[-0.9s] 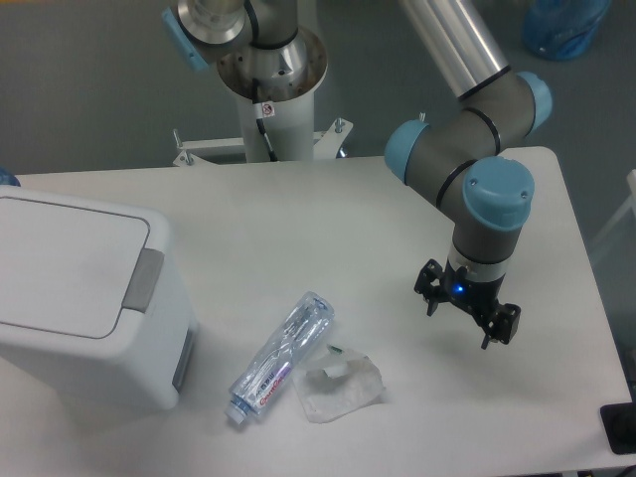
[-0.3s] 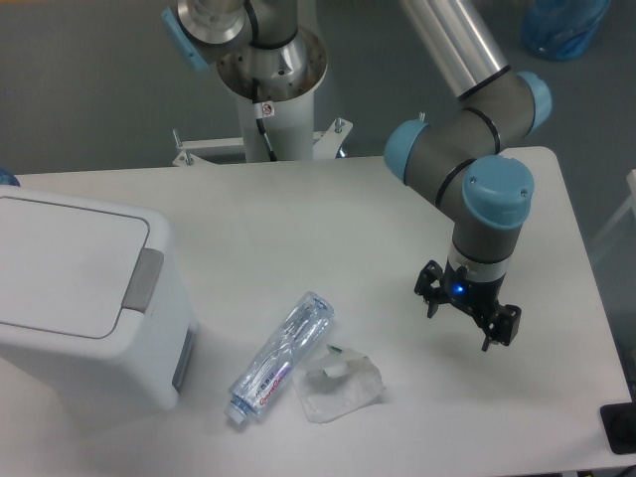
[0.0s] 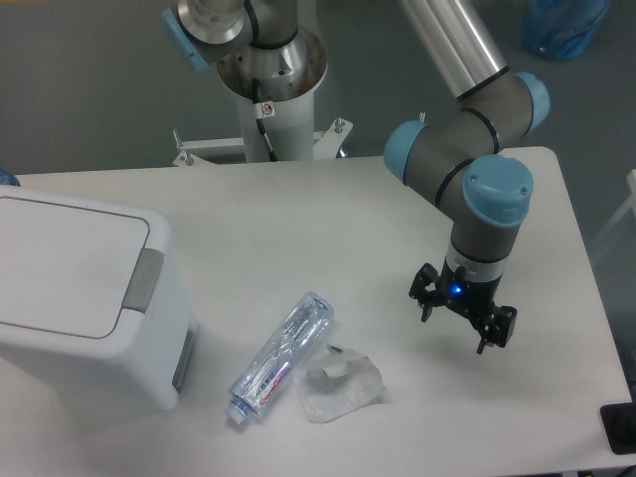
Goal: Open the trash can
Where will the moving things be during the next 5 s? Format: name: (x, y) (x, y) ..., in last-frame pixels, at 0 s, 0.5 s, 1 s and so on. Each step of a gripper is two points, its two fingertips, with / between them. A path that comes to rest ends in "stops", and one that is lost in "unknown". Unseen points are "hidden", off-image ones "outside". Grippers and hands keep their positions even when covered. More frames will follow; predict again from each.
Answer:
gripper: (481, 347)/(430, 318) (470, 354)/(409, 340) (366, 383)/(293, 365) (258, 356)/(178, 333) (240, 325)/(161, 303) (230, 306)/(155, 283) (226, 307)/(151, 285) (226, 309)/(153, 287) (226, 309)/(153, 287) (272, 317)/(194, 298) (428, 345)/(356, 335)

